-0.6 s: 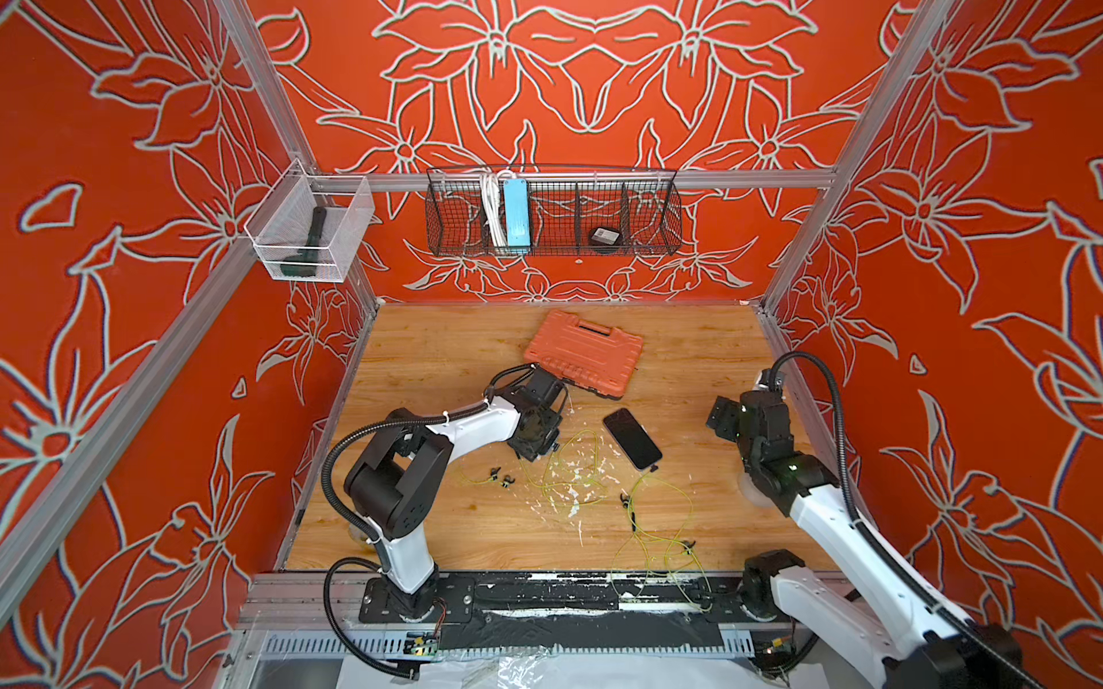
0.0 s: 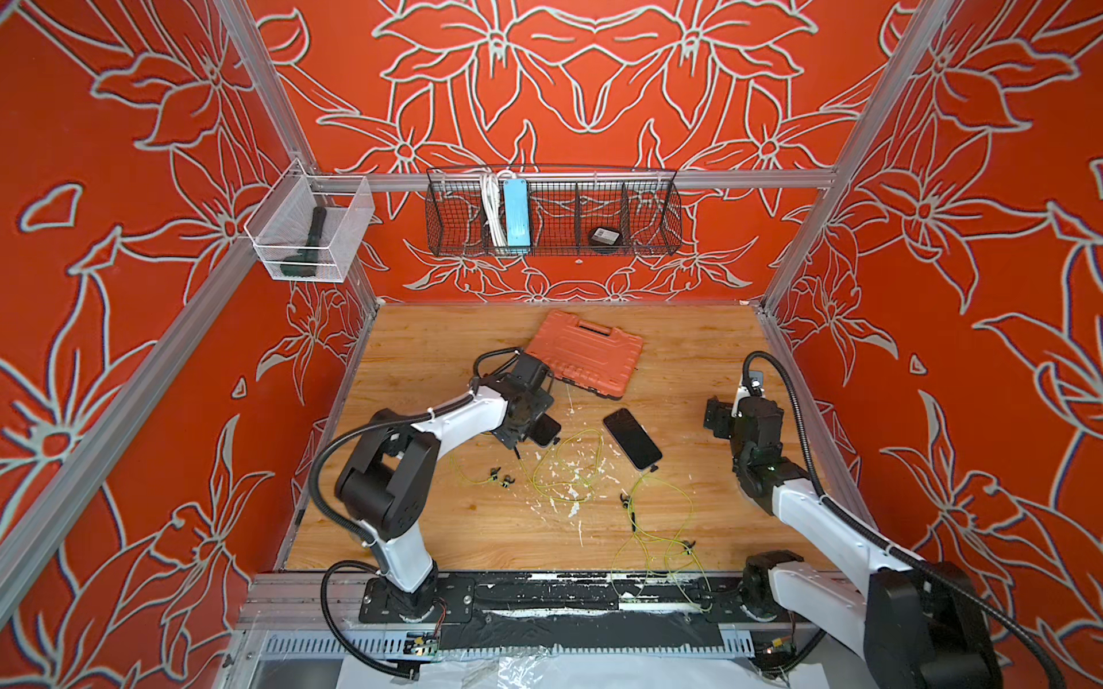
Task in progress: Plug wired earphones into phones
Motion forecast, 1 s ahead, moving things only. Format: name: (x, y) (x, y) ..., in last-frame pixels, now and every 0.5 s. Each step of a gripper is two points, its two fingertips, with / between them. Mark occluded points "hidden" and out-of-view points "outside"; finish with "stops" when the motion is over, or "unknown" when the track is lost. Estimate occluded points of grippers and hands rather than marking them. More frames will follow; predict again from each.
robot's left gripper: (513, 432)/(540, 402) (411, 421)/(449, 397) (408, 418)/(450, 406)

